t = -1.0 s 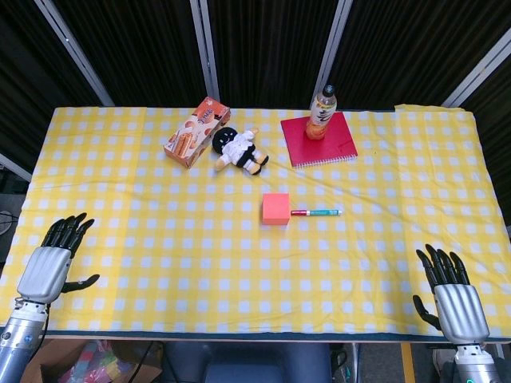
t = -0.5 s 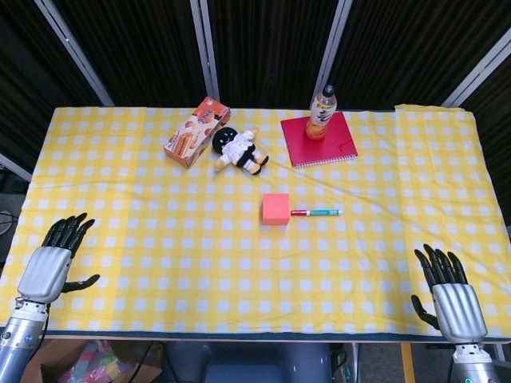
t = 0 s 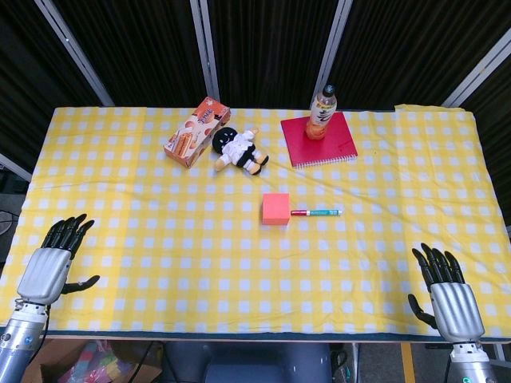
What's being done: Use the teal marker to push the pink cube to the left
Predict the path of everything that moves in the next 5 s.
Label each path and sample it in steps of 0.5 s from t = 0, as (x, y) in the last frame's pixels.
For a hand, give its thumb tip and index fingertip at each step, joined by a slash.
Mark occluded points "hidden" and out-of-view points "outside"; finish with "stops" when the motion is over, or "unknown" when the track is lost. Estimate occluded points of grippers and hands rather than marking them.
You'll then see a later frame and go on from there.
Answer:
pink cube: (275, 209) (275, 209) (275, 209) (275, 209) (275, 209) (275, 209) (275, 209) (275, 209) (273, 209) (260, 210) (249, 212)
teal marker with red cap: (316, 213) (316, 213) (316, 213) (316, 213) (316, 213) (316, 215) (316, 212) (323, 206) (320, 206) (298, 209) (289, 208)
right robot hand: (410, 295)/(413, 249) (370, 262)/(368, 218) (329, 233)/(325, 194) (312, 224)/(308, 195) (309, 223)/(306, 199) (305, 221)/(303, 206) (304, 216)/(303, 206) (311, 209)/(310, 200) (308, 209)/(306, 200) (286, 212)/(284, 203) (276, 211)/(274, 202)

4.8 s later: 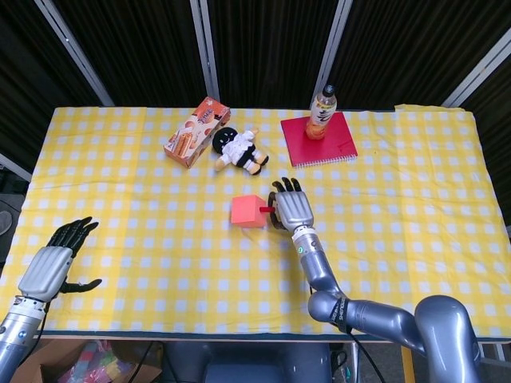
pink cube: (248, 211) (251, 212) (248, 214) (234, 219) (224, 224) (224, 224) (219, 226) (198, 236) (194, 238) stops
teal marker with red cap: (285, 209) (296, 206) (293, 205) (273, 212) (267, 217) (268, 215) (262, 214) (240, 220) (246, 215) (292, 202) (333, 209)
right robot hand: (272, 212)/(270, 203) (283, 209)/(281, 199) (281, 209)/(279, 199) (261, 217)/(259, 207) (255, 221)/(252, 211) (256, 219)/(253, 209) (251, 219)/(248, 209) (229, 225)/(225, 214) (234, 220)/(230, 208) (280, 206)/(277, 194) (319, 210)/(317, 198)

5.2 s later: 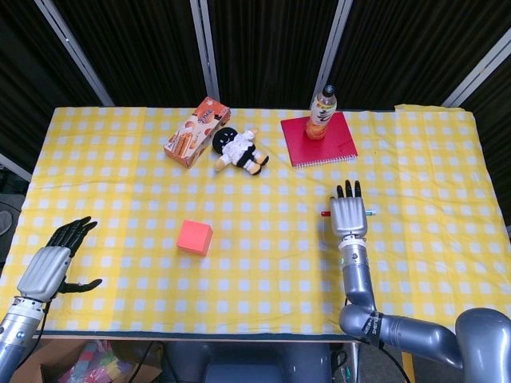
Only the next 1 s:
right robot hand: (334, 214)/(332, 202) (343, 219)/(342, 199) (356, 227)/(353, 199)

